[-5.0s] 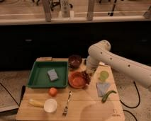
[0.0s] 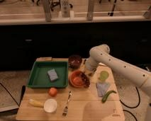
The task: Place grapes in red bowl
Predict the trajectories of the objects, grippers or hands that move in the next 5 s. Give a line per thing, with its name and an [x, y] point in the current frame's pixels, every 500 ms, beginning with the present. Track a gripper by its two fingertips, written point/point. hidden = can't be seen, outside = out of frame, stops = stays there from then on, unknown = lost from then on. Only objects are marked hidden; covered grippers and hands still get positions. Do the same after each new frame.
robot's right gripper: [85, 74]/[85, 73] [86, 74]/[85, 73] [86, 74]/[86, 73] [86, 74]/[86, 73] [87, 74]/[86, 73] [87, 74]/[87, 74] [88, 75]/[87, 74] [88, 75]/[88, 74] [89, 75]/[88, 74] stops

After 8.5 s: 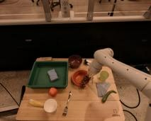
bunch of dark grapes: [85, 81] [85, 81] [85, 81] [85, 81] [84, 81] [84, 81] [83, 79] stops
robot's right gripper: [89, 77]/[89, 76] [89, 77]/[89, 76] [89, 76]/[88, 76] [89, 77]/[88, 75] [90, 80]/[85, 72] [91, 80]/[83, 68] [93, 80]/[85, 67] [98, 80]/[90, 67] stops

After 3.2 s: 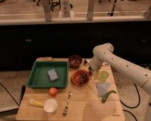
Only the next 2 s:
robot's right gripper: [95, 80]/[87, 67] [98, 80]/[90, 66] stops

